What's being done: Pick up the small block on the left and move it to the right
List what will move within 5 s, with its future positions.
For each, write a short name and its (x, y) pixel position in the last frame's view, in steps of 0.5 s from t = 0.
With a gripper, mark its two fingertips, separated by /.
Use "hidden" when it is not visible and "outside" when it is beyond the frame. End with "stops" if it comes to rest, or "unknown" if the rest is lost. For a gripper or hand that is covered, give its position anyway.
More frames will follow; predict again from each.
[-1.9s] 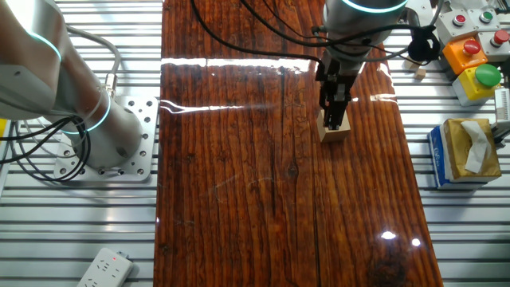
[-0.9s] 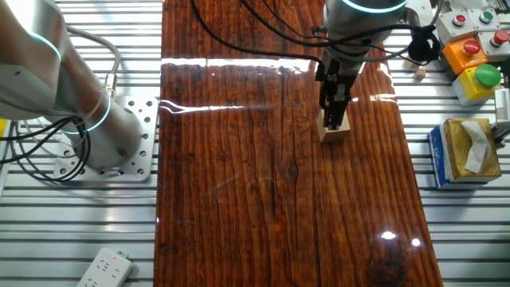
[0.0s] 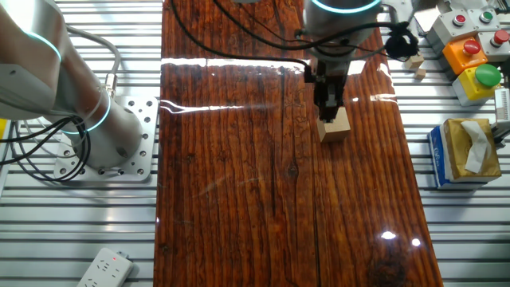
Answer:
gripper: (324, 94)/(326, 119) (325, 106)/(326, 108) (327, 108)/(327, 108) (329, 113)/(329, 113) (332, 116)/(333, 124) (342, 110)/(346, 133) (348, 110)/(352, 135) (357, 100)/(361, 133) (359, 98)/(362, 131) (349, 90)/(349, 122) (337, 91)/(337, 123)

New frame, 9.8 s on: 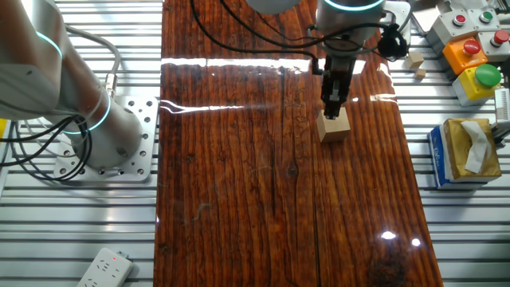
gripper: (334, 95)/(331, 117) (335, 97)/(332, 115) (333, 99)/(332, 114) (333, 100)/(332, 114) (333, 99)/(332, 114) (333, 99)/(332, 114) (333, 91)/(333, 119) (332, 89)/(334, 120) (330, 89)/(334, 120) (333, 94)/(337, 125) (341, 97)/(345, 128)

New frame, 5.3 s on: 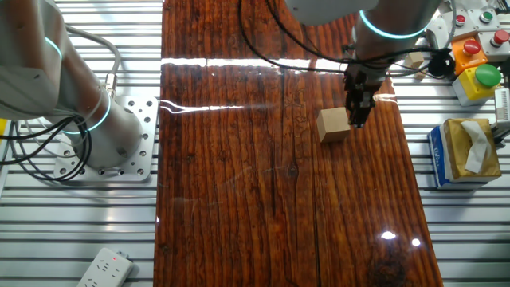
gripper: (350, 94)/(354, 124) (347, 96)/(351, 126) (345, 104)/(348, 127) (344, 103)/(348, 130) stops

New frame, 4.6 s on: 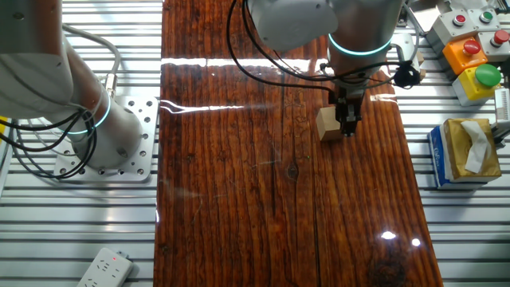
light wooden cube: (331, 124) (329, 116) (326, 108) (326, 100) (326, 92) (327, 80) (325, 68) (324, 59) (316, 53) (312, 49) (308, 45)
gripper: (343, 107)/(347, 135) (345, 108)/(348, 132) (341, 93)/(344, 116) (339, 87)/(341, 110) (344, 78)/(343, 100) (343, 65)/(341, 87) (342, 56)/(339, 77) (339, 48)/(334, 68) (331, 43)/(326, 62) (325, 38)/(320, 57) (323, 35)/(318, 54)

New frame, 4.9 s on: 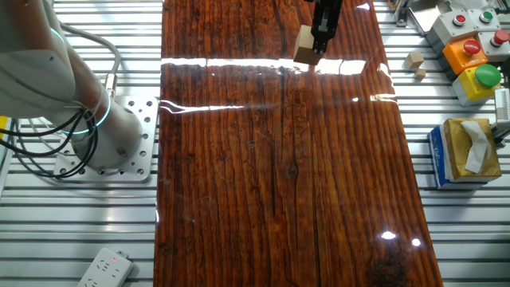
light wooden cube: (308, 45) (308, 45) (308, 44) (308, 44) (308, 44) (308, 44) (308, 44) (308, 47) (309, 46) (309, 35) (308, 20)
gripper: (324, 35)/(319, 55) (324, 35)/(319, 54) (323, 35)/(319, 54) (324, 35)/(319, 54) (323, 35)/(319, 55) (323, 35)/(320, 54) (322, 35)/(321, 55) (320, 35)/(324, 55) (319, 35)/(323, 55) (322, 22)/(322, 42) outside/(318, 14)

